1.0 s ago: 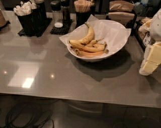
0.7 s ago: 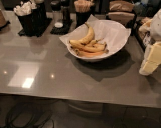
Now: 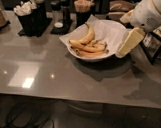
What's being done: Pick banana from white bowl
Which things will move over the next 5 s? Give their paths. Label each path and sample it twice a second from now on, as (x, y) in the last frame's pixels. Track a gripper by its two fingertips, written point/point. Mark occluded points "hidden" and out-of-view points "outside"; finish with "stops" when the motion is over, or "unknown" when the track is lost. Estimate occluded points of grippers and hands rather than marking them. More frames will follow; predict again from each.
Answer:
white robot gripper with yellow fingers: (118, 56)/(121, 20) (117, 56)/(122, 22) (103, 52)/(110, 22) (101, 53)/(110, 23) (95, 53)/(108, 26) (95, 51)/(107, 27) (93, 49)/(101, 33) (84, 51)/(92, 35) (79, 49)/(86, 37) (79, 51)/(85, 38) (80, 51)/(86, 39)

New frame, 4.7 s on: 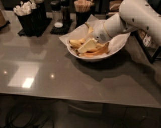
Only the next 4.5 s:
yellow banana with dark spot: (88, 47) (88, 46) (88, 46) (88, 47) (89, 45) (92, 41) (103, 36) (115, 36) (118, 38) (117, 37)
white robot gripper with yellow fingers: (80, 51)/(85, 39) (80, 51)/(86, 39) (82, 51)/(86, 41) (83, 50)/(86, 43) (84, 48)/(88, 41) (88, 44)/(93, 36) (99, 40)/(104, 33) (111, 41)/(115, 34) (113, 42)/(116, 35) (112, 41)/(115, 34)

